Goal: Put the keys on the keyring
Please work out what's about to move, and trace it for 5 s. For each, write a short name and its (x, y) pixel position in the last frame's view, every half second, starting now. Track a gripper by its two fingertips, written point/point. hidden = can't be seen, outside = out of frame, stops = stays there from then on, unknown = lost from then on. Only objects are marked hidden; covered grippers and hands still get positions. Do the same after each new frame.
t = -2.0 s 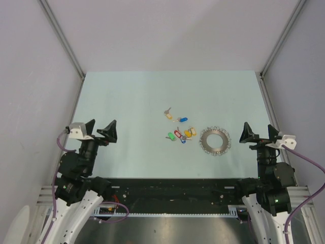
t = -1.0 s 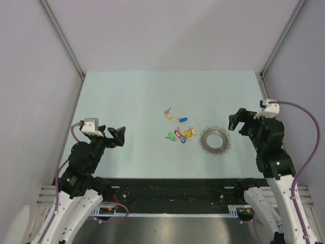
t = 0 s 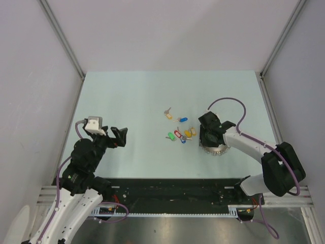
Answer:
metal disc with keyrings: (215, 141) (214, 141) (209, 135) (173, 133) (150, 137) (147, 143) stops
robot's right gripper: (202, 145)/(209, 145) (206, 147)/(207, 147) (210, 140)/(210, 140) (181, 121)/(181, 121) (151, 133)/(151, 133) (157, 152)/(159, 151) (159, 153)/(163, 149) (159, 154)/(162, 153) stops

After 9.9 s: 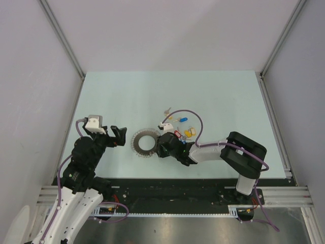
metal disc with keyrings: (146, 143) (146, 143) (148, 144) (152, 119) (163, 121) (158, 132) (157, 136) (156, 136) (158, 136) (161, 137) (163, 139)
robot's left gripper: (107, 126)/(125, 127) (108, 126)/(126, 128) (112, 125)/(129, 128) (129, 112)/(143, 123) (146, 106)/(155, 123) (153, 110)/(157, 125) (158, 121)/(159, 128) (159, 124)/(160, 127) (160, 126)/(161, 128) (161, 127)/(161, 127) (158, 130)/(158, 130)
robot's right gripper: (156, 150)/(157, 149) (157, 150)/(157, 150) (154, 137)/(154, 137) (158, 113)/(158, 113) (170, 112)/(170, 112) (166, 121)/(166, 121) (162, 124)/(162, 124) (162, 124)/(162, 124) (161, 124)/(161, 124) (160, 124)/(160, 124) (164, 125)/(164, 118)

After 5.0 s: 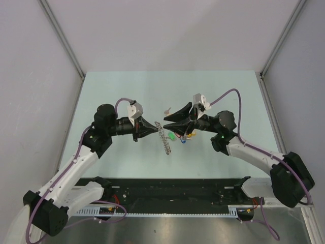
metal disc with keyrings: (163, 138) (164, 141) (156, 149) (153, 153) (162, 156) (162, 156) (161, 153) (160, 146) (163, 148) stops
robot's left gripper: (158, 130)/(158, 130) (158, 129)/(158, 129) (156, 139)/(156, 139) (158, 144)/(158, 144) (158, 145)/(158, 145) (159, 146)/(159, 146) (158, 144)/(158, 147) (148, 132)/(153, 141) (156, 132)/(159, 138) (160, 137)/(161, 141) (160, 139)/(160, 142)
robot's right gripper: (164, 125)/(164, 118) (168, 126)/(171, 118) (165, 134)/(166, 128) (161, 143)/(161, 138) (160, 145)/(160, 142) (159, 145)/(159, 143) (159, 144)/(159, 144) (161, 135)/(161, 135) stops

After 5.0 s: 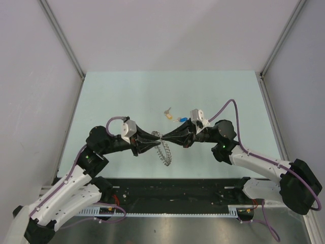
metal disc with keyrings: (162, 148) (161, 150) (160, 152) (159, 152) (158, 149) (160, 152) (151, 149) (148, 144) stops
robot's left gripper: (160, 139)/(160, 142) (160, 139)/(160, 143) (160, 140)/(160, 141) (160, 140)/(160, 140) (156, 143)/(156, 143) (156, 146)/(156, 146) (149, 143)/(149, 143) (144, 139)/(144, 139) stops
robot's right gripper: (161, 137)/(161, 137) (161, 137)/(161, 137) (160, 138)/(160, 138) (160, 138)/(160, 138) (169, 134)/(173, 121) (175, 129)/(185, 117) (176, 134)/(186, 127) (176, 137)/(181, 134) (176, 139)/(179, 137) (175, 137)/(178, 136) (174, 137)/(175, 136)

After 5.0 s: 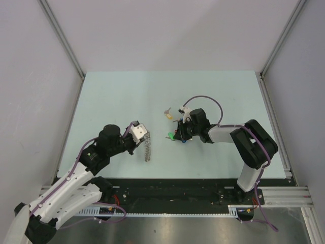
metal disc with keyrings: (147, 146) (146, 145) (148, 148) (153, 149) (149, 145) (143, 140) stops
key with green tag: (171, 137) (172, 136) (172, 134) (174, 136) (175, 138) (175, 140) (176, 147) (180, 154) stops
robot's left gripper: (144, 139)/(144, 139) (144, 139)/(144, 139) (145, 139)/(145, 139) (149, 141)/(149, 141) (143, 136)/(143, 136) (139, 132)/(139, 132) stops
robot's right gripper: (174, 137)/(175, 136) (175, 137)/(175, 137) (173, 128)/(173, 128) (172, 131)/(172, 131) (179, 139)/(179, 139) (179, 138)/(179, 138) (179, 146)/(179, 146) (185, 158)/(188, 156) (183, 153)/(188, 151) (184, 157)/(187, 155) (186, 157)/(186, 156)

